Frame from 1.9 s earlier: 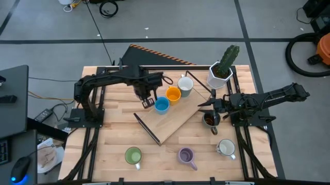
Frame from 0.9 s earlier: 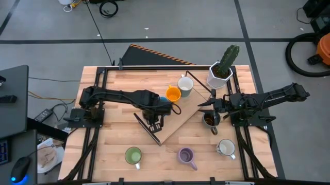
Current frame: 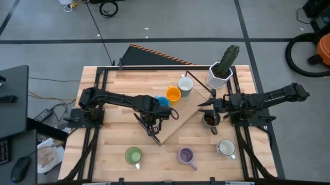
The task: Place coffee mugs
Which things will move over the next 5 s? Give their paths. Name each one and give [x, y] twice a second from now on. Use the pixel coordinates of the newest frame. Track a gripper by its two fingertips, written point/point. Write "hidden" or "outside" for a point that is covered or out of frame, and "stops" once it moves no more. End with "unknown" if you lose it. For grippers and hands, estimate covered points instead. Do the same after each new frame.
robot's left gripper: [150, 123]/[151, 124] [151, 120]/[152, 123] [152, 117]/[154, 122] [143, 104]/[144, 108] [135, 104]/[136, 105] [129, 109]/[130, 113] [134, 110]/[135, 114] [137, 107]/[138, 112] [136, 106]/[137, 111] [137, 102]/[138, 106] [139, 102]/[139, 106]

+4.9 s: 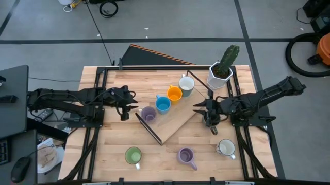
robot's left gripper: [139, 102]/[139, 106] [143, 105]/[142, 109] [137, 103]/[137, 107] [134, 103]/[134, 107] [134, 106]/[133, 110] stops
robot's right gripper: [193, 110]/[193, 107] [191, 111]/[191, 107] [190, 111]/[190, 107] [189, 109]/[190, 106] [191, 112]/[192, 108] [198, 115]/[200, 109] [211, 121]/[215, 116] [215, 134]/[220, 130] [216, 135]/[221, 132] [214, 131]/[218, 127] [215, 128]/[216, 126]

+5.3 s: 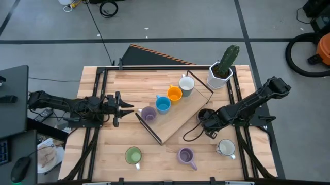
dark gray mug: [206, 117] [204, 116] [202, 114] [202, 106] [200, 99] [199, 98] stops
robot's right gripper: [215, 127]/[216, 126] [215, 127]/[215, 126] [213, 124]/[214, 123] [211, 116]/[212, 115] [209, 109]/[210, 108] [207, 107]/[208, 106] [206, 107]/[208, 105] [202, 106]/[206, 101] [202, 107]/[207, 102] [203, 107]/[208, 101] [210, 113]/[215, 107]

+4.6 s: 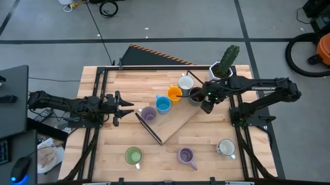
white mug with dark rim: [226, 148] [226, 148] [226, 148] [226, 148] [226, 148] [226, 148] [225, 147] [221, 144] [211, 138] [203, 131] [199, 127]
robot's right gripper: [204, 107]/[209, 101] [212, 115]/[217, 110] [219, 131]/[225, 125] [228, 144]/[234, 138] [233, 152]/[239, 147] [232, 159]/[238, 154] [231, 160]/[236, 155] [229, 154]/[231, 152] [221, 146]/[222, 145] [210, 138]/[211, 136] [206, 135]/[207, 134]

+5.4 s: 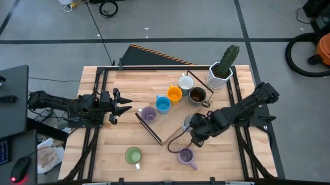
white mug with dark rim: [191, 124] [187, 110] [187, 109] [186, 107] stops
robot's right gripper: [199, 131]/[200, 129] [193, 117]/[194, 115] [193, 117]/[194, 116] [194, 116]/[195, 115] [190, 113]/[191, 112] [188, 117]/[192, 113] [194, 130]/[199, 124] [195, 149]/[200, 144] [195, 156]/[200, 151] [198, 168]/[202, 161] [195, 168]/[199, 162]

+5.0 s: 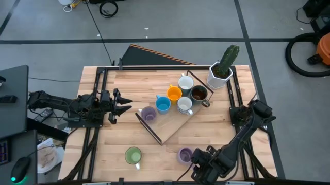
all-purple mug: [187, 157] [186, 157] [184, 155] [183, 151] [181, 148] [180, 146] [179, 142] [177, 135] [175, 125] [173, 117] [173, 116]
robot's right gripper: [195, 168]/[199, 162] [192, 164]/[196, 158] [189, 161]/[193, 156] [189, 156]/[191, 153] [189, 155]/[190, 154] [189, 153]/[189, 153] [188, 148]/[188, 147] [187, 144]/[187, 143] [183, 131]/[184, 130] [179, 124]/[180, 123] [180, 123]/[180, 123]

